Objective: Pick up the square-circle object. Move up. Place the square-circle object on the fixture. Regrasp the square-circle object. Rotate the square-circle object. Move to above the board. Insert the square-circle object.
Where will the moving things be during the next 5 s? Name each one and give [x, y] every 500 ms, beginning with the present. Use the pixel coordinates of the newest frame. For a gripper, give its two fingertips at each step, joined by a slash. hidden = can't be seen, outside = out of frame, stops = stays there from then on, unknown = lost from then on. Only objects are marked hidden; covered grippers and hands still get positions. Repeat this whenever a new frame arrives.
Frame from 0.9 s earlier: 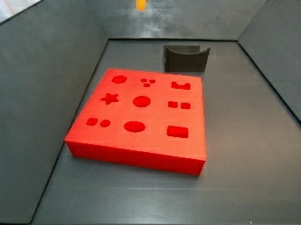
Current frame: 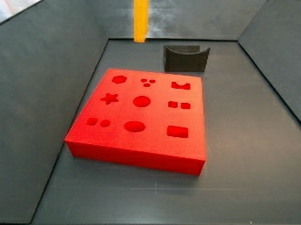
orange two-pronged square-circle peg: [141, 9] [137, 12] [134, 14] [132, 17] [127, 23] [112, 40] [97, 57] [90, 77] [80, 84] [81, 84] [86, 83]
gripper: outside outside outside outside [134, 1]/outside [118, 17]/[125, 9] [94, 47]/[106, 36] [85, 70]/[97, 57] [74, 79]/[86, 66] [76, 76]/[88, 63] [81, 75]/[94, 63]

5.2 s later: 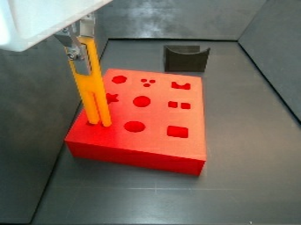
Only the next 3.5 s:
orange two-pronged square-circle peg: [87, 82] [85, 82] [82, 83] [84, 83] [87, 82] [88, 86] [90, 94] [92, 103]
gripper: [84, 76]/[96, 63] [77, 76]/[90, 63] [75, 76]/[87, 63] [82, 77]/[94, 64] [84, 76]/[95, 63] [79, 80]/[90, 67] [83, 91]/[93, 78] [87, 100]/[97, 86]

